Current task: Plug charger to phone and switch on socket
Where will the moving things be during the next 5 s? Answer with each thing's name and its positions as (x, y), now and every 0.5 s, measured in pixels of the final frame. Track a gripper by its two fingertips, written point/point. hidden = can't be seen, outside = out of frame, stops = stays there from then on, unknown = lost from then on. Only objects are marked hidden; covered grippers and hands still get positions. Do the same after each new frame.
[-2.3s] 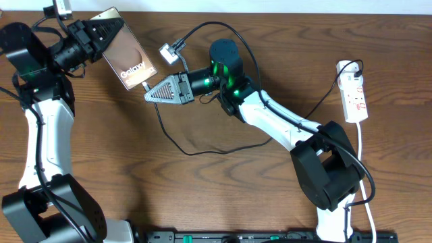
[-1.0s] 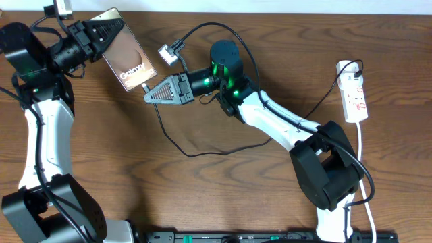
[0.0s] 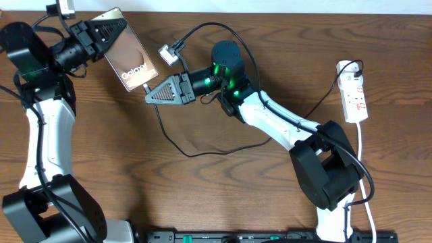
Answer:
robot's left gripper: (126, 23)/(126, 23) (133, 27)/(133, 27) (133, 27)/(133, 27) (121, 24)/(121, 23) (115, 24)/(116, 23) (123, 24)/(123, 23) stops

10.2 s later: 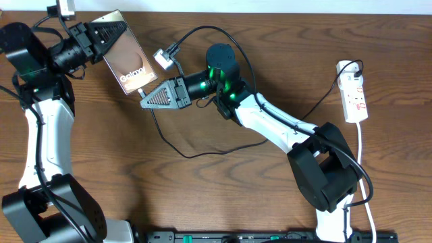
robot's right gripper: (143, 104)/(143, 104) (148, 96)/(148, 96) (146, 99)/(146, 99) stops

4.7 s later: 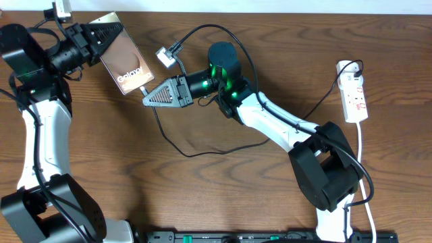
Galaxy smartphone: (119, 53) (120, 53) (121, 52) (121, 52) (122, 53) (122, 54) (121, 56) (109, 55) (92, 55) stops
black charger cable: (247, 146) (247, 146) (247, 146) (247, 146) (247, 146) (247, 146) (247, 145) (248, 146) (255, 151) (291, 190) (307, 207)
robot's left gripper: (122, 26)/(122, 26) (123, 26)/(123, 26) (123, 26)/(123, 25) (124, 26)/(124, 26) (124, 27)/(124, 26) (125, 27)/(125, 27) (128, 30)/(128, 30) (116, 29)/(116, 28) (91, 29)/(91, 28) stops
robot's right gripper: (145, 102)/(145, 102) (145, 102)/(145, 102) (145, 102)/(145, 102) (145, 103)/(145, 103) (145, 103)/(145, 103) (145, 104)/(145, 104) (145, 101)/(145, 101) (152, 108)/(152, 108) (173, 104)/(173, 104) (244, 115)/(244, 115) (258, 126)/(258, 126)

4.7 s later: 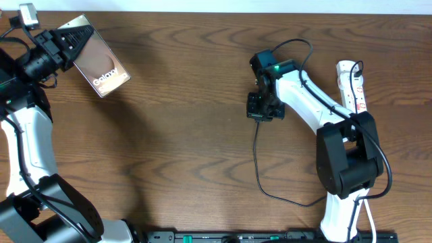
robot's right gripper: (258, 120)/(258, 120) (252, 126)/(261, 126) (243, 125)/(271, 129) (239, 123)/(261, 130) (244, 125)/(259, 130) (248, 126)/(252, 127) (246, 127)/(249, 129) (244, 130)/(252, 132) (245, 131)/(247, 131) (244, 130)/(244, 130) (227, 128)/(227, 128)

